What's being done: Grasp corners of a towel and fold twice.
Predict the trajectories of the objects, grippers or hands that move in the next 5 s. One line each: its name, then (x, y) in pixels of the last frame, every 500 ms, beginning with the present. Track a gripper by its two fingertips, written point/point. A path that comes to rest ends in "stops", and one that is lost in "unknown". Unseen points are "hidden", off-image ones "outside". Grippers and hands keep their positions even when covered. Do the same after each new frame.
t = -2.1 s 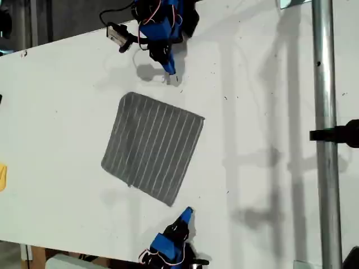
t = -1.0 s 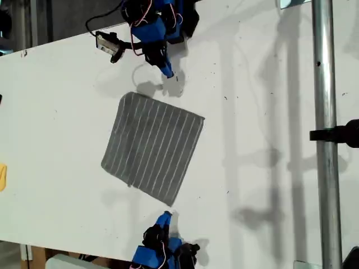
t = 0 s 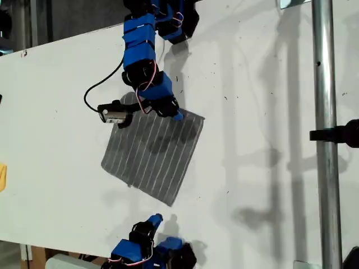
gray striped towel: (153, 147) (153, 147) (153, 147) (152, 147) (151, 147) (150, 147) (151, 147) (151, 146) (151, 146) (150, 145) (171, 150)
robot's left gripper: (159, 215)/(159, 215) (160, 215)/(160, 215) (160, 216)/(160, 216) (161, 216)/(161, 216) (161, 217)/(161, 217) (156, 205)/(157, 199) (155, 202)/(160, 186) (167, 197)/(171, 183) (169, 196)/(171, 186) (169, 193)/(169, 192) (180, 200)/(180, 199)
robot's right gripper: (178, 118)/(178, 118) (171, 119)/(162, 103) (185, 117)/(174, 102) (189, 114)/(181, 102) (189, 117)/(188, 117) (189, 117)/(189, 116) (191, 116)/(191, 116) (191, 116)/(191, 116) (191, 116)/(191, 116) (191, 117)/(190, 117) (208, 122)/(208, 122)

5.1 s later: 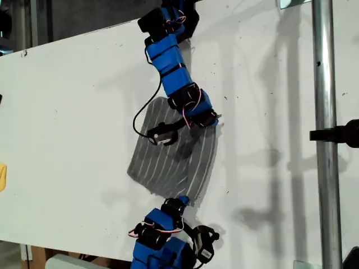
gray striped towel: (174, 150) (167, 146) (153, 143) (150, 142) (153, 143) (152, 145) stops
robot's left gripper: (183, 201)/(183, 201) (157, 186)/(157, 185) (127, 169)/(127, 168) (133, 174)/(133, 174) (150, 180)/(150, 180) (141, 185)/(141, 185) (142, 186)/(143, 185) (134, 197)/(138, 178) (146, 214)/(145, 211) (166, 206)/(166, 206) (169, 205)/(169, 205)
robot's right gripper: (212, 123)/(211, 123) (178, 108)/(178, 108) (140, 107)/(140, 107) (149, 108)/(149, 108) (167, 108)/(167, 107) (167, 108)/(167, 108) (167, 106)/(166, 104) (156, 89)/(152, 71) (160, 65)/(162, 55) (168, 62)/(175, 44) (168, 77)/(173, 54)

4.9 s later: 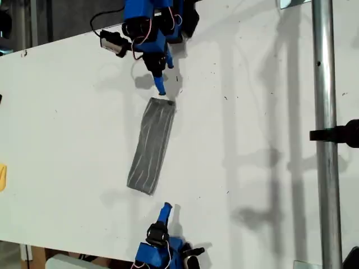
gray striped towel: (151, 146) (151, 146) (151, 146) (153, 133) (157, 109) (158, 107) (152, 132) (150, 143) stops
robot's left gripper: (169, 205)/(168, 204) (170, 207)/(170, 207) (171, 208)/(171, 207) (173, 208)/(173, 208) (173, 208)/(173, 208) (173, 208)/(173, 208) (173, 208)/(173, 208) (172, 208)/(172, 207) (176, 201)/(176, 200) (190, 210)/(189, 207) (194, 213)/(197, 212)
robot's right gripper: (169, 71)/(174, 48) (162, 93)/(168, 72) (164, 103)/(170, 84) (151, 106)/(152, 105) (145, 75)/(145, 75) (148, 103)/(148, 102) (131, 137)/(130, 127) (111, 142)/(111, 137) (147, 84)/(147, 84) (164, 71)/(164, 70) (164, 71)/(164, 70)

